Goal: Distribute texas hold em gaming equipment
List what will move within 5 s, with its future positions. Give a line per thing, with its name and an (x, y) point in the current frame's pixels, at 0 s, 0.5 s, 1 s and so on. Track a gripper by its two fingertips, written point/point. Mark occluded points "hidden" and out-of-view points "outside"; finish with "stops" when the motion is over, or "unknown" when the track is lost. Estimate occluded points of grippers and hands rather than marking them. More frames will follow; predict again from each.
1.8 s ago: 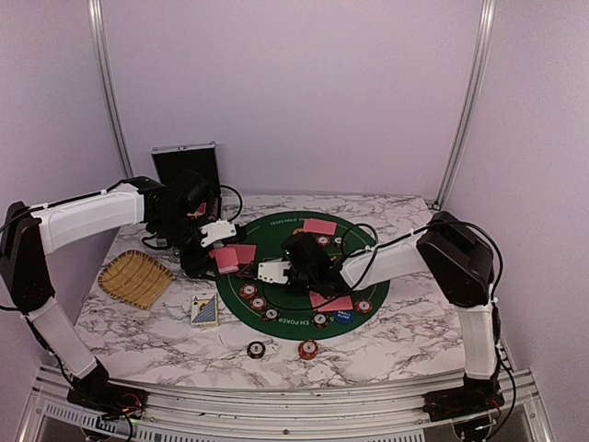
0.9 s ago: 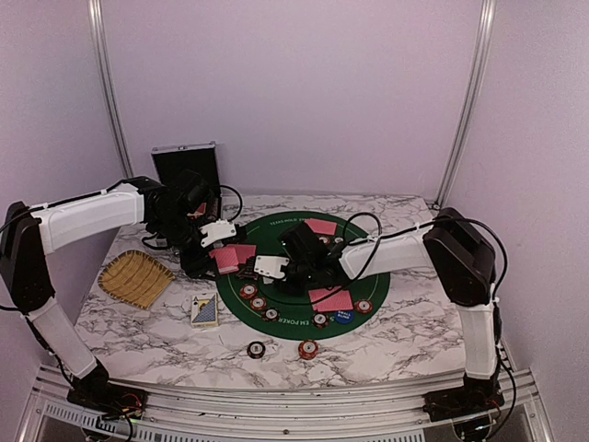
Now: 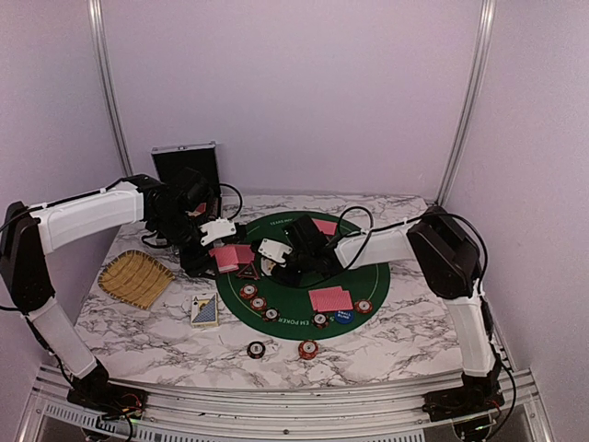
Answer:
robot's right gripper: (275, 274)/(281, 261) (272, 264)/(291, 239) (282, 207)/(298, 209) (257, 227)/(273, 237) (241, 252)/(255, 266) (238, 245)/(249, 262) (231, 253)/(240, 270) (219, 251)/(227, 268) (218, 255)/(226, 269) (225, 255)/(231, 267) (233, 252)/(238, 262)

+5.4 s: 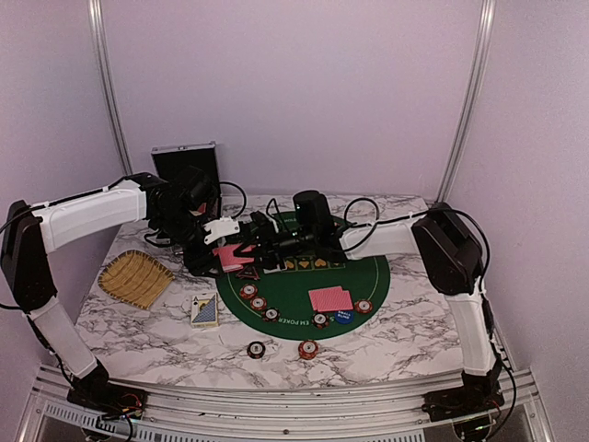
red-backed black-suit card: (236, 255) (236, 254) (237, 252) (243, 249) (264, 233) (293, 221) hidden hidden hidden (281, 264) (281, 264)
robot's right gripper: (236, 254)/(240, 261) (243, 255)/(244, 259) (249, 250)/(250, 251) (260, 242)/(260, 242) (280, 231)/(280, 231) (301, 204)/(301, 204) (299, 225)/(299, 225) (291, 250)/(291, 250) (283, 262)/(283, 262) (285, 277)/(286, 272) (287, 241)/(309, 215)

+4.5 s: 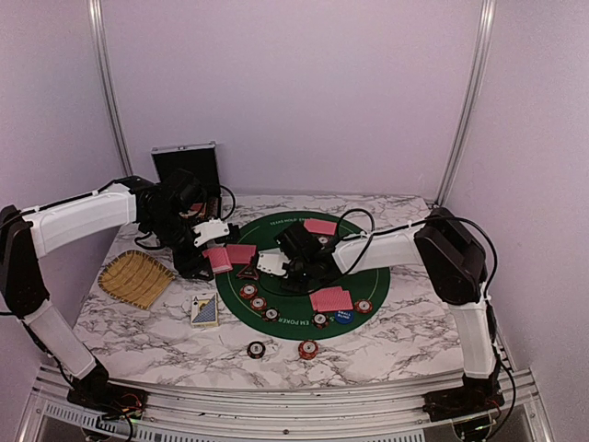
red-backed card deck: (218, 260) (218, 260) (218, 259) (221, 254) (224, 248) (225, 247) (228, 247) stops
robot's left gripper: (206, 257)/(211, 278) (206, 257)/(211, 278) (207, 256)/(211, 277) (210, 250)/(215, 271) (213, 247)/(218, 267) (214, 246)/(220, 267) (218, 247)/(223, 267) stops
robot's right gripper: (285, 277)/(286, 272) (288, 231)/(312, 207) (297, 204)/(317, 206) (259, 234)/(276, 245) (246, 242)/(260, 257) (238, 239)/(249, 256) (228, 238)/(238, 256) (214, 243)/(223, 262) (211, 246)/(219, 263) (218, 249)/(225, 264) (229, 246)/(235, 259)

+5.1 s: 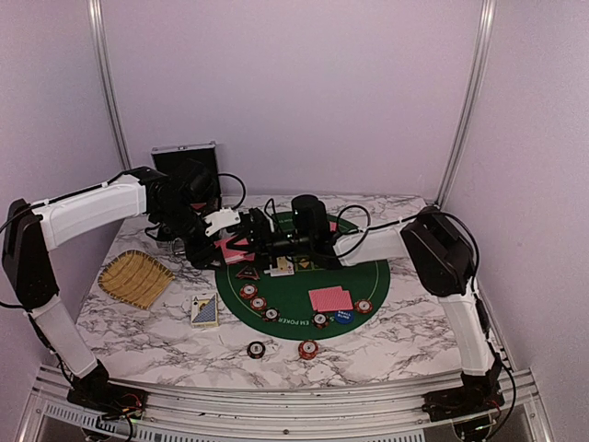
red-backed face card: (236, 247) (238, 246) (246, 241) (260, 236) (289, 232) (312, 231) hidden hidden hidden hidden (294, 262)
robot's right gripper: (230, 245)/(235, 258) (240, 244)/(242, 249) (251, 240)/(251, 241) (265, 232)/(265, 232) (290, 230)/(290, 230) (316, 227)/(316, 227) (304, 230)/(304, 230) (295, 244)/(296, 244) (292, 260)/(294, 255) (291, 270)/(296, 258) (289, 260)/(300, 242)

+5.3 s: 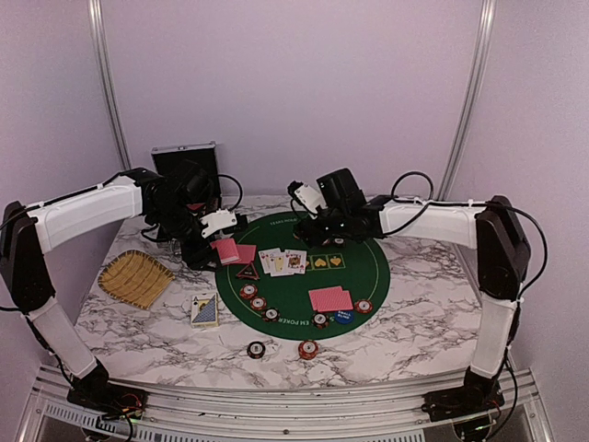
red-backed playing card: hidden hidden hidden hidden hidden hidden hidden (237, 250) (239, 250) (251, 247) (289, 247)
robot's right gripper: (295, 232)/(315, 216) (281, 217)/(302, 220) (252, 239)/(267, 255) (237, 237)/(249, 256) (222, 238)/(233, 257) (214, 244)/(224, 263) (218, 248)/(228, 265) (234, 245)/(240, 258) (240, 247)/(241, 249) (253, 245)/(253, 245) (297, 244)/(297, 244)

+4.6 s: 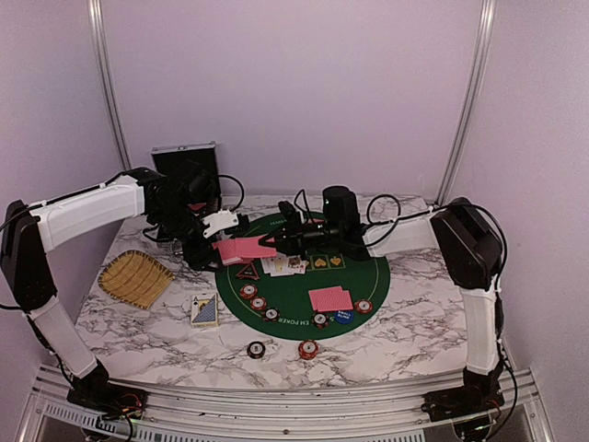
red-backed playing card: (255, 247) (302, 248) (315, 253) (313, 258) (310, 262) stops
robot's right gripper: (261, 243)/(261, 243) (307, 243)/(307, 243) (319, 248)/(319, 249) (317, 255)/(317, 255) (312, 255)/(318, 260) (316, 251)/(332, 255) (299, 224)/(317, 235) (249, 243)/(261, 258) (234, 245)/(244, 261) (219, 248)/(229, 264) (215, 251)/(225, 267)

